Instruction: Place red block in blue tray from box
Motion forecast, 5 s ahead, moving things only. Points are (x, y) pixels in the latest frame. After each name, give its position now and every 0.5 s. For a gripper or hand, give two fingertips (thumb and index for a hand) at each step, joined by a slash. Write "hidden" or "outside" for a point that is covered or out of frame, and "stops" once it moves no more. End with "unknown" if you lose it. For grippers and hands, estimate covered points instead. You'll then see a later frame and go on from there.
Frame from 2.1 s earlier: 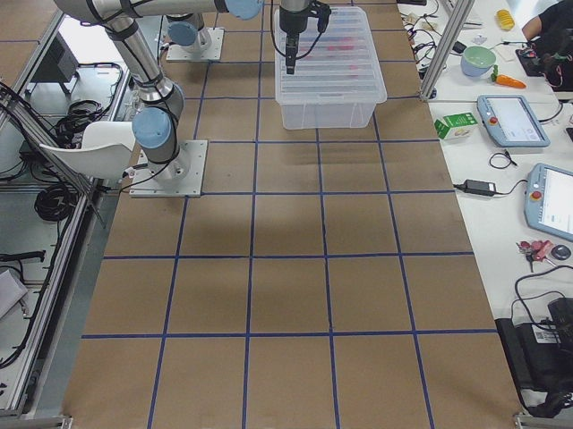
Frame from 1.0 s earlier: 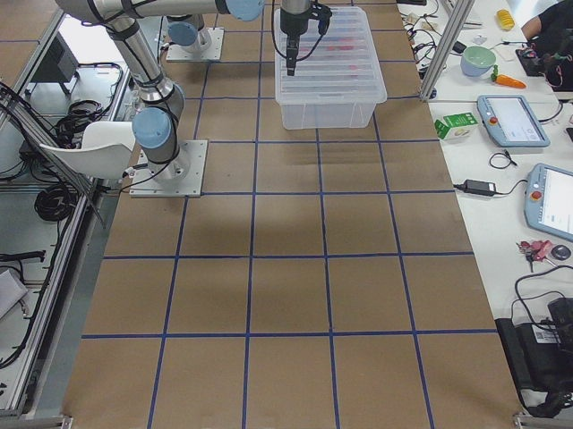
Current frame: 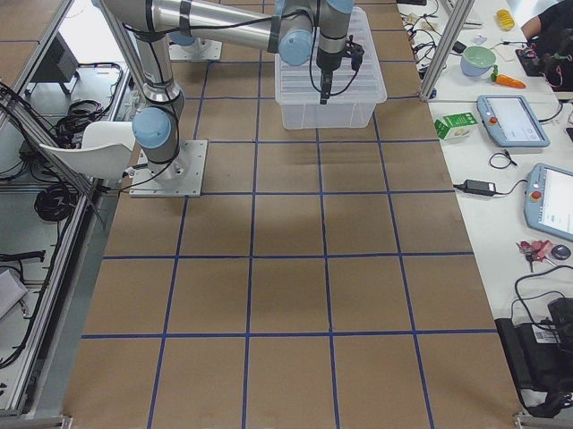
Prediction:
clear plastic box lid: (327, 54) (327, 54) (327, 55) (327, 57) (328, 59) (329, 66) (330, 71) (331, 76) (331, 80) (331, 84) (331, 85)
robot's right gripper: (323, 84)/(322, 102) (328, 96)/(328, 113) (329, 100)/(328, 118) (329, 104)/(329, 121) (332, 108)/(331, 126) (332, 114)/(333, 131) (334, 122)/(334, 140) (334, 128)/(335, 146) (334, 133)/(336, 151) stops

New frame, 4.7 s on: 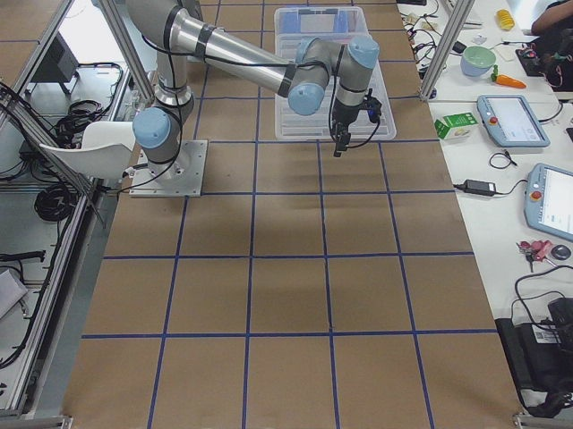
robot's left gripper: outside outside outside (304, 5)/(303, 16) (303, 15)/(303, 26) (305, 24)/(304, 35) (304, 30)/(305, 42) (304, 37)/(305, 48) (304, 43)/(304, 54) (302, 48)/(303, 59) (303, 53)/(303, 58)
robot's right gripper: (334, 138)/(336, 156) (335, 131)/(337, 150) (324, 101)/(325, 121) (310, 85)/(311, 104) (308, 85)/(307, 104) stops

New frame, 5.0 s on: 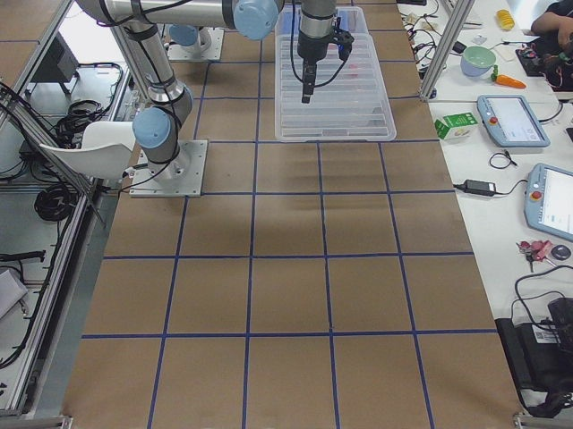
human hand: (560, 44)/(564, 50) (550, 47)/(556, 53) (543, 49)/(552, 55) stops
robot's left gripper: (303, 52)/(303, 58) (305, 48)/(306, 53) (309, 24)/(309, 28) outside/(312, 2) outside (315, 2)/(314, 5) (313, 13)/(312, 16) (314, 15)/(312, 20) (314, 6)/(312, 13) outside outside
robot's right gripper: (306, 83)/(306, 102) (306, 84)/(305, 103) (305, 84)/(305, 103) (305, 85)/(304, 104) (306, 87)/(305, 106) (307, 88)/(307, 106) (308, 91)/(307, 110) (309, 95)/(308, 114) (311, 100)/(309, 120) (323, 127)/(322, 148) (321, 145)/(321, 166)

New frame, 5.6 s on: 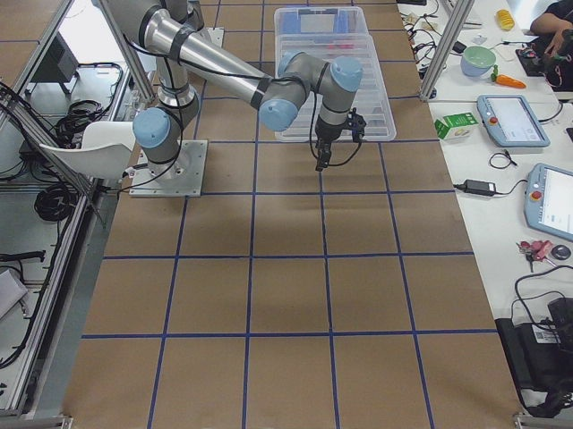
clear plastic box lid: (331, 87) (331, 86) (330, 78) (329, 69) (328, 61) (327, 58) (326, 56) stops
robot's right gripper: (319, 149)/(319, 170) (319, 144)/(320, 165) (319, 136)/(321, 156) (319, 124)/(322, 142) (317, 114)/(321, 131) (316, 109)/(321, 126) (316, 106)/(320, 124) (315, 105)/(320, 122) (317, 101)/(322, 118) (311, 78)/(312, 96) (299, 58)/(300, 77)

